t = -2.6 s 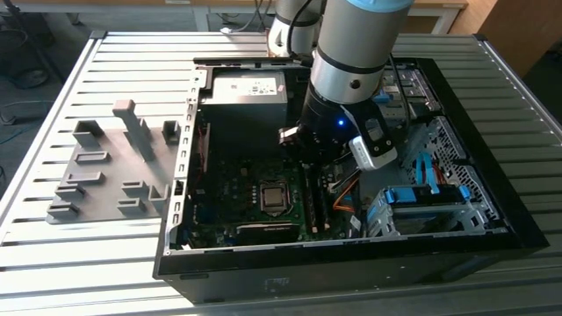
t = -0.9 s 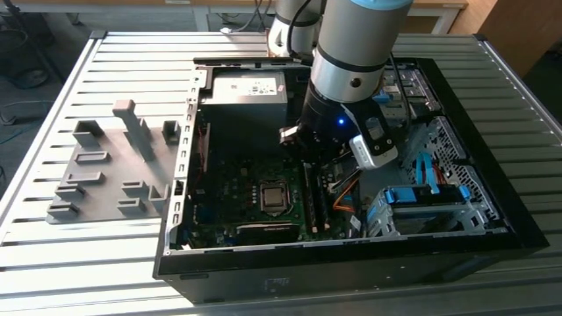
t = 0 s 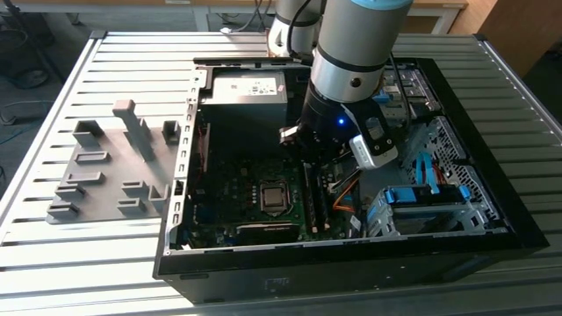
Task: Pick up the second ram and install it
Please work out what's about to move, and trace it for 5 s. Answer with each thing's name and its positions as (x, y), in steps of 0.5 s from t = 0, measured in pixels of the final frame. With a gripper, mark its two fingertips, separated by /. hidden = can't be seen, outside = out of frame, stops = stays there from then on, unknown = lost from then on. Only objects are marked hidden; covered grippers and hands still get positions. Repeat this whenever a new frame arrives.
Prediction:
gripper: (312, 176)/(312, 176) (312, 176)/(312, 176) (313, 182)/(312, 182) (313, 191)/(313, 191) (313, 195)/(313, 195) (312, 198)/(312, 198) (313, 200)/(312, 200) stops

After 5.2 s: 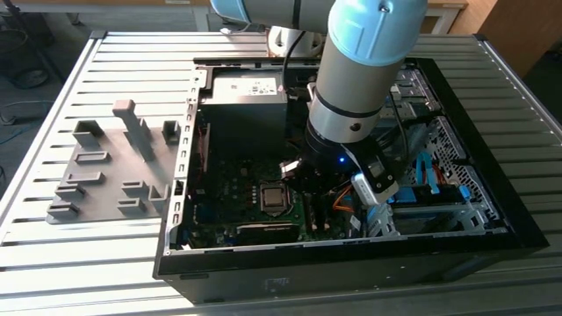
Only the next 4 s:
gripper: (313, 203)/(312, 203) (314, 200)/(313, 200) (313, 199)/(313, 199) (313, 199)/(313, 199) (313, 198)/(313, 198) (313, 195)/(313, 195) (312, 192)/(312, 192) stops

